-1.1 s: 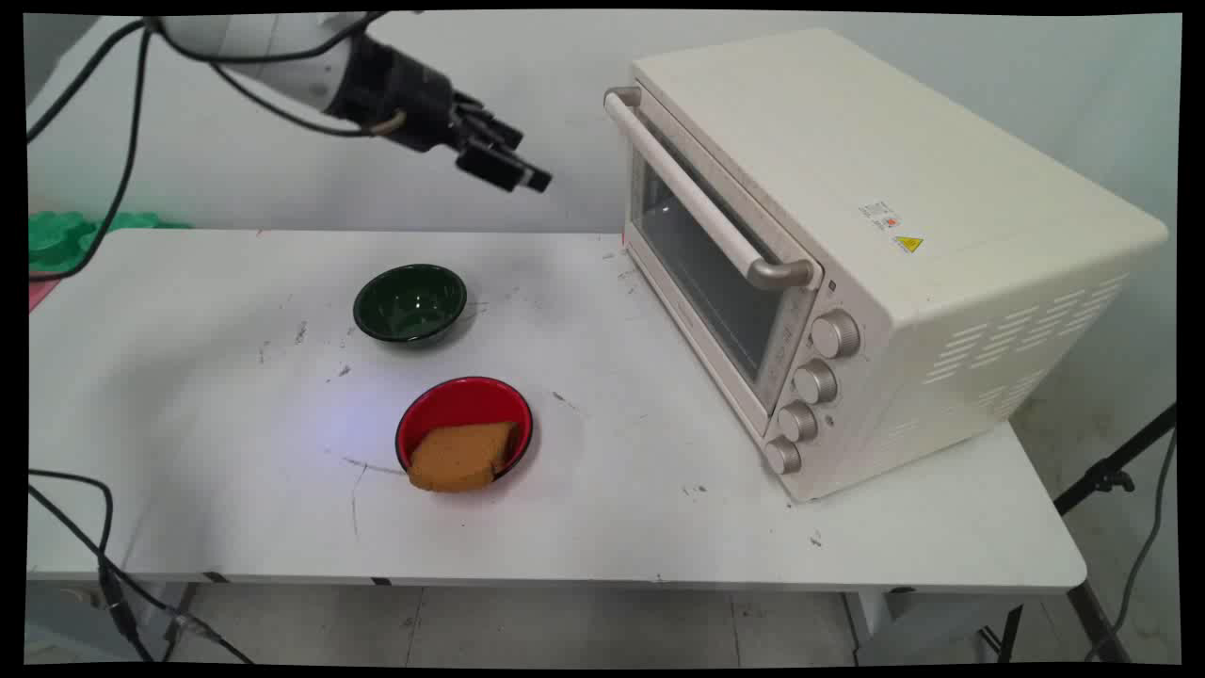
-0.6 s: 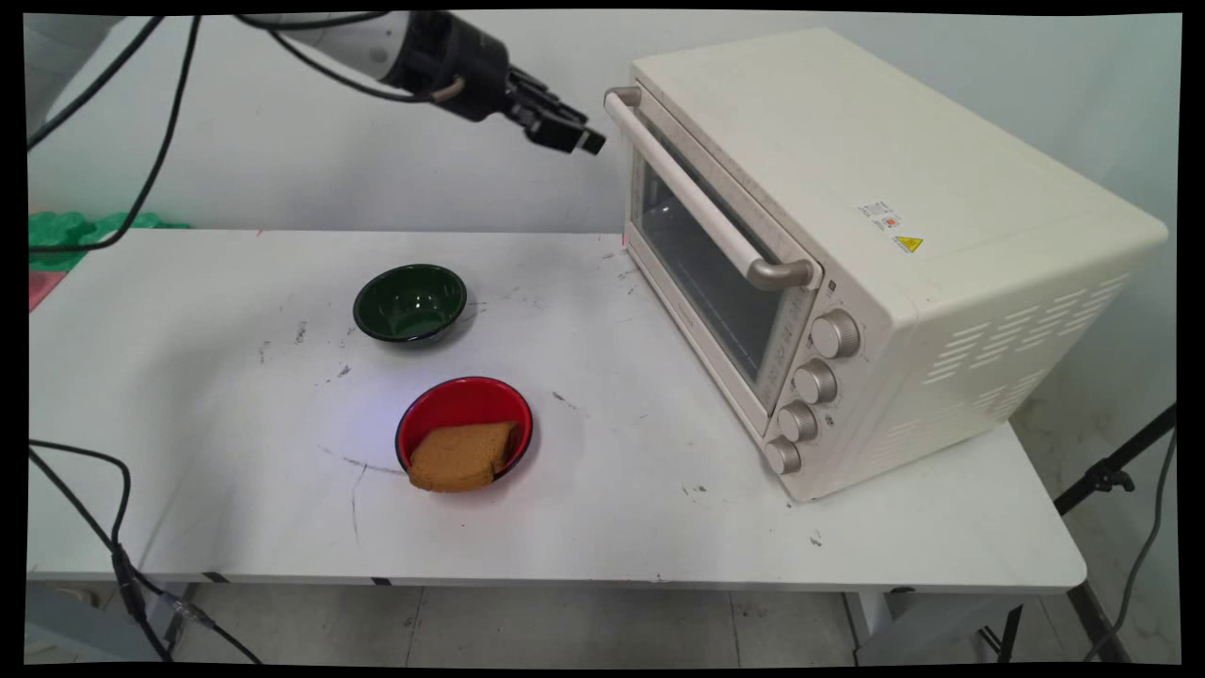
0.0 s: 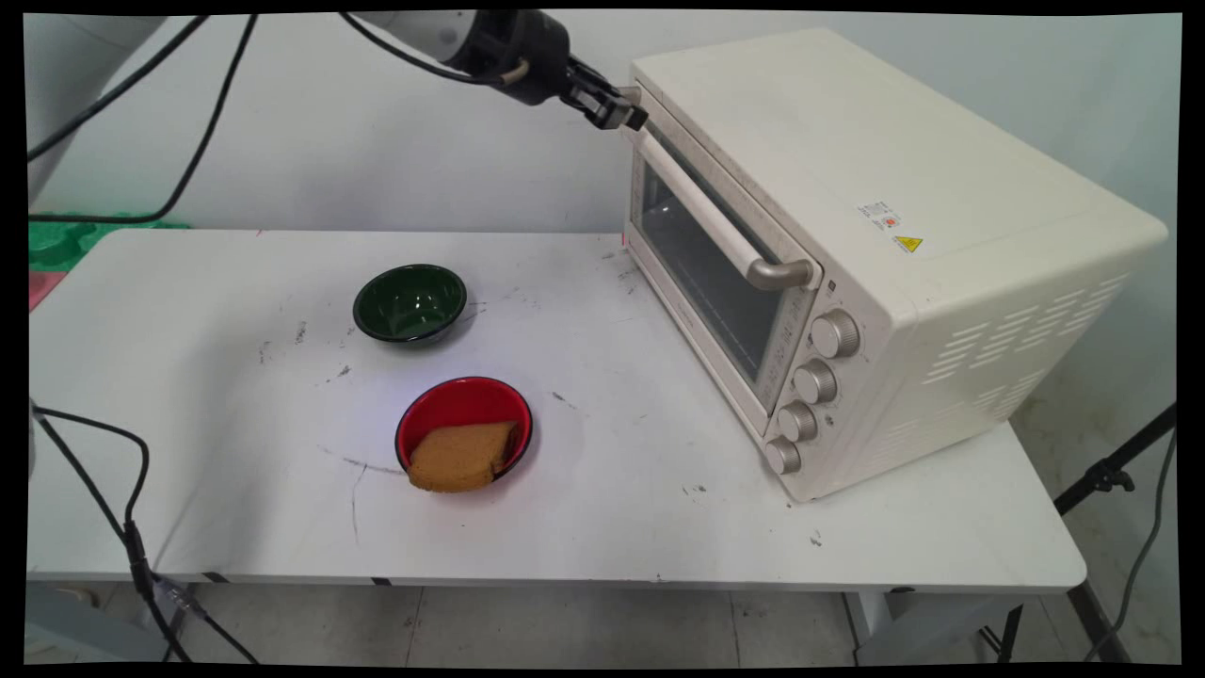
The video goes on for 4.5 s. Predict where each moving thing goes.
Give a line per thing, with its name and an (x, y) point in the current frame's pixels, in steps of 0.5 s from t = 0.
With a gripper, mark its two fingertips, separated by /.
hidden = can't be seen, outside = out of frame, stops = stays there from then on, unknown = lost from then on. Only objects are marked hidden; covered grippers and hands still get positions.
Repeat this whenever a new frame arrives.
oven door with handle: (706, 250) (706, 250) (706, 250) (704, 252) (697, 255) (682, 262) (661, 273) (641, 287) (627, 302) (618, 313)
black robot gripper: (642, 121)/(629, 107) (659, 125)/(646, 115) (670, 132)/(657, 125) (672, 141)/(659, 134) (665, 153)/(651, 147) (644, 169)/(631, 163) (611, 190)/(596, 185) (577, 212)/(562, 207) (545, 233)/(530, 229) (525, 247)/(510, 243)

